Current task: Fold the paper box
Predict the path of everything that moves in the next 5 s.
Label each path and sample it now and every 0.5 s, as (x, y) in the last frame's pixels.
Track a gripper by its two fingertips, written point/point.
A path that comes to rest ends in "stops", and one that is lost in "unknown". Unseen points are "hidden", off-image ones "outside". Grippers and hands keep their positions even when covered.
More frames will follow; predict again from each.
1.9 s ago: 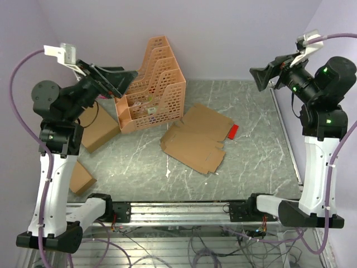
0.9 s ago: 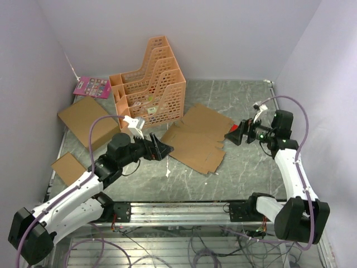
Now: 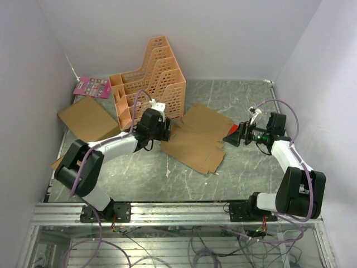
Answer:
flat brown cardboard box blank: (197, 138) (196, 139) (194, 140) (195, 137) (202, 136) (202, 135) (205, 137) (208, 139) (209, 140) (211, 135) (214, 130)
robot's left gripper: (159, 131)/(170, 134) (165, 132)/(167, 132) (166, 134)/(166, 134) (161, 135)/(161, 135) (165, 133)/(165, 133) (166, 135)/(166, 135) (168, 136)/(168, 136) (169, 135)/(169, 135) (169, 135)/(169, 135) (161, 129)/(167, 135) (147, 142)/(161, 147)
robot's right gripper: (224, 138)/(232, 135) (224, 138)/(233, 135) (224, 138)/(233, 135) (225, 137)/(234, 130) (235, 118)/(243, 105) (239, 117)/(248, 102) (237, 115)/(245, 100) (228, 118)/(234, 104) (229, 117)/(230, 116) stops

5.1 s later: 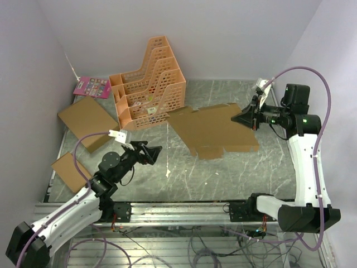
flat brown cardboard box blank: (215, 130) (213, 121) (211, 119) (210, 119) (210, 118) (213, 118) (217, 118) (216, 121) (210, 125) (187, 113) (176, 99)
robot's left gripper: (147, 142)/(160, 146) (157, 135)/(166, 139) (161, 125)/(171, 132) (160, 121)/(169, 127) (166, 122)/(168, 125) (151, 117)/(159, 123) (164, 105)/(169, 111) (187, 91)/(192, 109) (216, 106)/(216, 117) (192, 102)/(192, 102) (155, 89)/(155, 89)
robot's right gripper: (232, 118)/(232, 117) (233, 110)/(233, 110) (233, 108)/(233, 107) (233, 107)/(233, 106) (233, 106)/(233, 106) (237, 105)/(237, 104) (238, 106)/(239, 105) (235, 109)/(235, 109) (227, 113)/(227, 113) (224, 118)/(231, 98) (224, 132)/(229, 123)

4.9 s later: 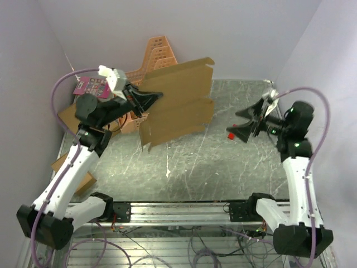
flat brown cardboard box blank: (176, 102) (176, 88) (178, 83) (179, 102) (180, 122) (178, 126) (180, 126) (180, 126) (180, 127) (185, 123) (191, 119)
robot's left gripper: (162, 93)/(162, 93) (152, 82)/(152, 82) (150, 78)/(150, 78) (164, 83)/(164, 83) (179, 110)/(179, 110) (180, 114)/(180, 114) (181, 115)/(181, 115) (175, 114)/(175, 114) (176, 114)/(176, 114) (158, 101)/(162, 110) (135, 99)/(144, 107)
robot's right gripper: (227, 127)/(235, 113) (224, 129)/(226, 116) (222, 120)/(222, 111) (234, 112)/(244, 87) (212, 112)/(215, 88) (211, 121)/(212, 109) (212, 117)/(212, 116) (213, 118)/(213, 116) (211, 119)/(211, 116) (217, 115)/(217, 114) (221, 114)/(222, 113)

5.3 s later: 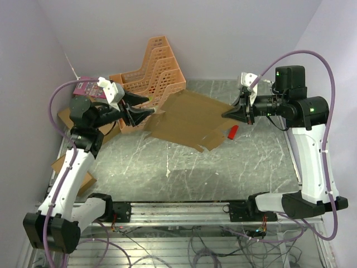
flat brown cardboard box blank: (191, 120) (190, 123) (192, 122) (192, 121) (192, 121) (193, 119) (200, 95) (202, 77) (201, 83) (201, 87) (202, 91)
robot's left gripper: (148, 100)/(153, 110) (155, 106)/(157, 118) (162, 108)/(162, 120) (164, 112)/(164, 120) (166, 118)/(166, 118) (161, 107)/(162, 115) (105, 100)/(114, 103) (118, 99)/(122, 101) (127, 88)/(128, 91) (129, 86)/(128, 92) (140, 93)/(139, 99)
robot's right gripper: (222, 115)/(222, 114) (221, 116)/(222, 116) (221, 117)/(221, 116) (221, 118)/(222, 117) (221, 118)/(221, 117) (222, 116)/(222, 115) (230, 92)/(230, 91) (239, 79)/(239, 78) (241, 90)/(241, 89) (244, 90)/(244, 89) (244, 90)/(244, 89)

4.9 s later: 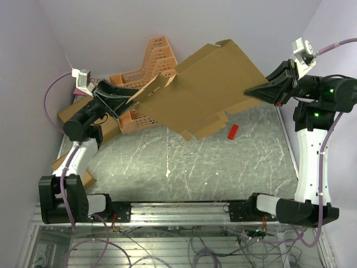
flat brown cardboard box blank: (201, 91) (204, 89) (206, 88) (206, 88) (206, 87) (206, 85) (206, 84) (207, 85) (207, 86) (207, 86) (210, 90)
robot's left gripper: (139, 91)/(138, 98) (135, 91)/(134, 97) (139, 93)/(138, 100) (142, 95)/(141, 102) (147, 98)/(146, 103) (149, 99)/(148, 103) (151, 97)/(150, 101) (151, 98)/(151, 98) (151, 97)/(150, 99) (150, 96)/(150, 97) (115, 93)/(117, 98)

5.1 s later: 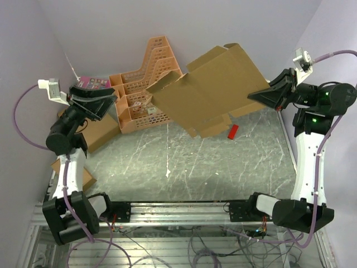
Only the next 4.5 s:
flat brown cardboard box blank: (211, 90) (211, 90) (209, 93) (209, 91) (208, 89) (207, 87) (205, 85) (200, 85) (201, 84) (206, 81)
robot's left gripper: (113, 90)/(116, 95) (115, 81)/(122, 90) (135, 112)/(138, 116) (157, 114)/(161, 119) (171, 104)/(173, 113) (178, 107)/(178, 107) (175, 102)/(175, 102) (175, 99)/(175, 99) (175, 99)/(175, 99) (160, 94)/(160, 99)
robot's right gripper: (248, 94)/(248, 93) (247, 95)/(248, 94) (246, 99)/(246, 98) (247, 97)/(247, 96) (247, 96)/(247, 96) (246, 97)/(246, 96) (245, 91)/(245, 91) (236, 94)/(235, 94) (235, 94)/(235, 94) (243, 90)/(243, 90)

